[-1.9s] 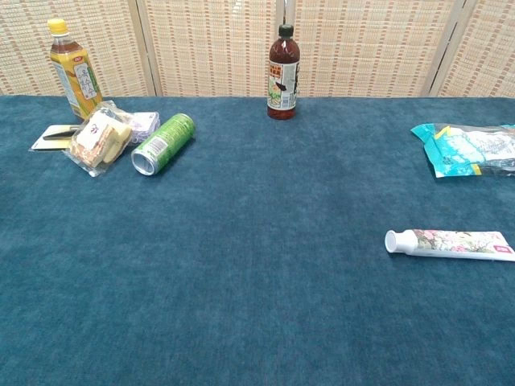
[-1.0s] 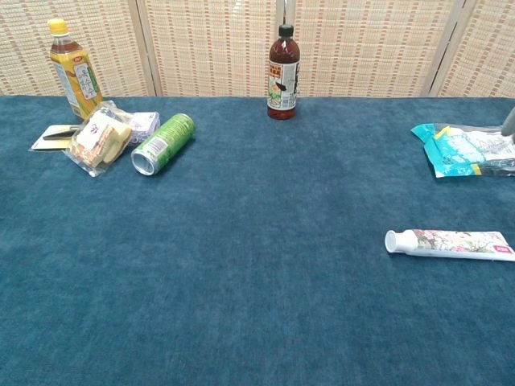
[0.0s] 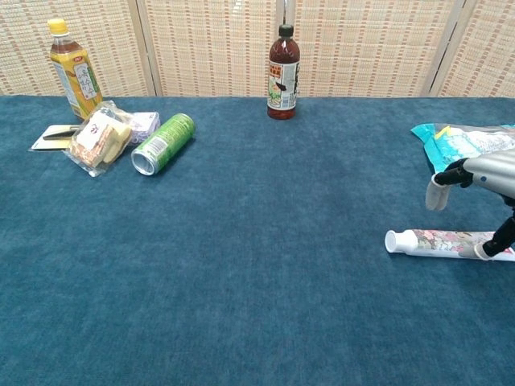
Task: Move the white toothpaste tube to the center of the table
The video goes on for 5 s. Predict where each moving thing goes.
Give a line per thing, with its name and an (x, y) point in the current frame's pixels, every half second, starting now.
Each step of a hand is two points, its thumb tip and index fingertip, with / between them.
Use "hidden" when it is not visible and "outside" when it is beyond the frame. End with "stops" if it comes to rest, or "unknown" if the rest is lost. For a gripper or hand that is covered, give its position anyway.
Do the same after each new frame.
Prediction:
white floral toothpaste tube: (450, 244) (450, 244) (449, 244) (446, 246) (437, 236) (407, 212) (351, 192) (291, 190) (277, 199) (272, 204) (271, 204)
left robot hand: outside outside outside outside outside outside (33, 183)/(89, 139) (98, 203)/(159, 154) (124, 223)/(187, 175) (138, 238)/(201, 192) (142, 244)/(204, 202)
right robot hand: (462, 253)/(431, 207) (449, 259)/(425, 221) (438, 259)/(421, 230) (428, 253)/(417, 229) (415, 239)/(405, 217) (385, 212)/(373, 191) (331, 192)/(316, 172) (271, 192)/(255, 174) (256, 202)/(242, 184) (250, 207)/(238, 190) (248, 207)/(236, 191)

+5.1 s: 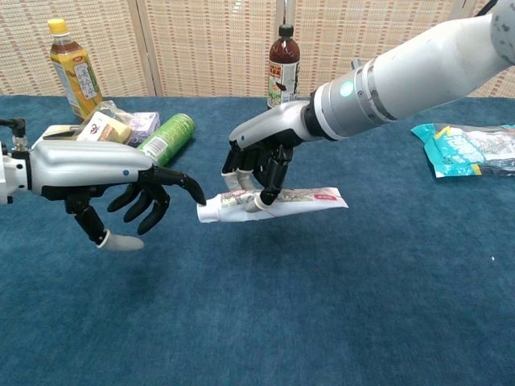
white floral toothpaste tube: (270, 203) (270, 198) (271, 194) (271, 190) (270, 181) (272, 173) (265, 185) (240, 210) stops
left robot hand: (142, 244)/(204, 203) (139, 247)/(200, 207) (136, 252)/(198, 213) (136, 255)/(193, 222) (137, 256)/(194, 222) (126, 246)/(184, 211) (85, 226)/(144, 191) (74, 215)/(131, 178) (67, 200)/(122, 158) outside outside
right robot hand: (247, 207)/(236, 191) (244, 205)/(234, 190) (244, 202)/(235, 188) (243, 198)/(233, 182) (241, 188)/(233, 171) (245, 178)/(236, 161) (244, 184)/(234, 165) (252, 184)/(223, 151) (320, 154)/(283, 94) (454, 125)/(425, 56) outside

